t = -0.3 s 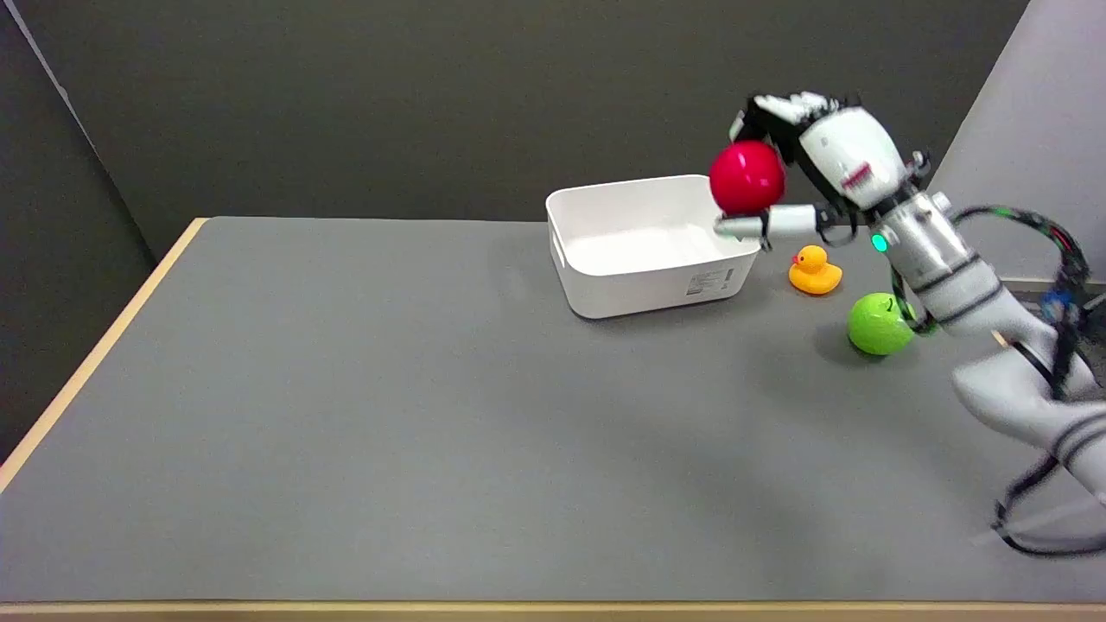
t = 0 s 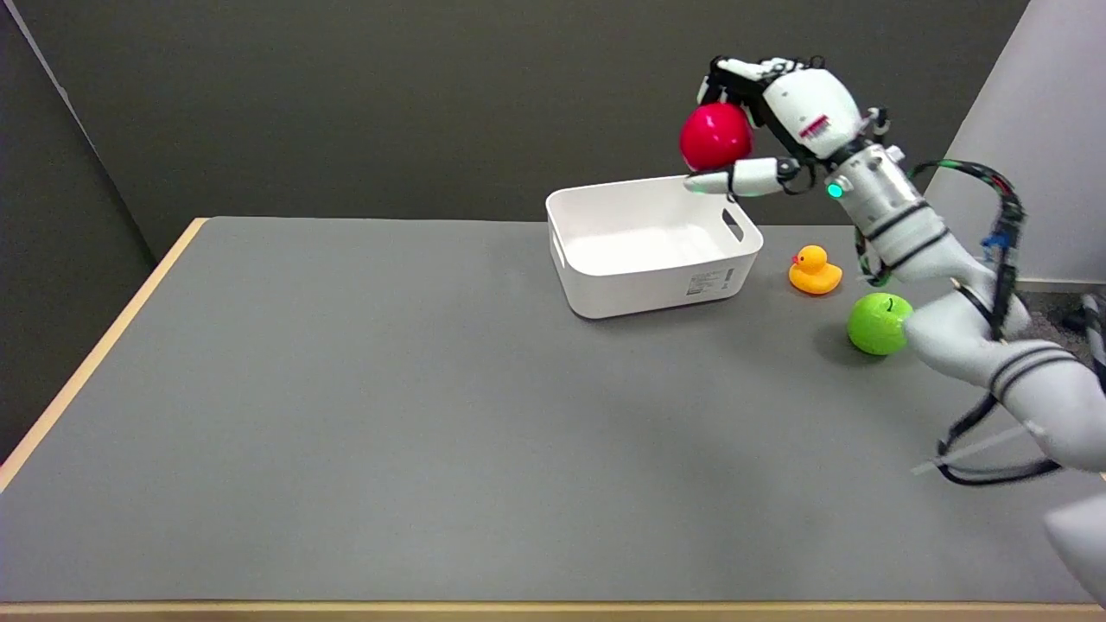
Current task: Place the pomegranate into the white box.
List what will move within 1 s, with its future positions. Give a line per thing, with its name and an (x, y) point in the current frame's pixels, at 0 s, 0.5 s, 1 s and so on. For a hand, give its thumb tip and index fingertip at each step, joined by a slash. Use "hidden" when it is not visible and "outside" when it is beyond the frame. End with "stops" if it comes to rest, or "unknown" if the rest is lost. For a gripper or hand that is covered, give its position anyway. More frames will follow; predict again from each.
red pomegranate: (715, 138) (670, 159) (608, 230)
white robot hand: (688, 183)/(702, 102) (645, 194)/(658, 130) (629, 166)/(643, 93)

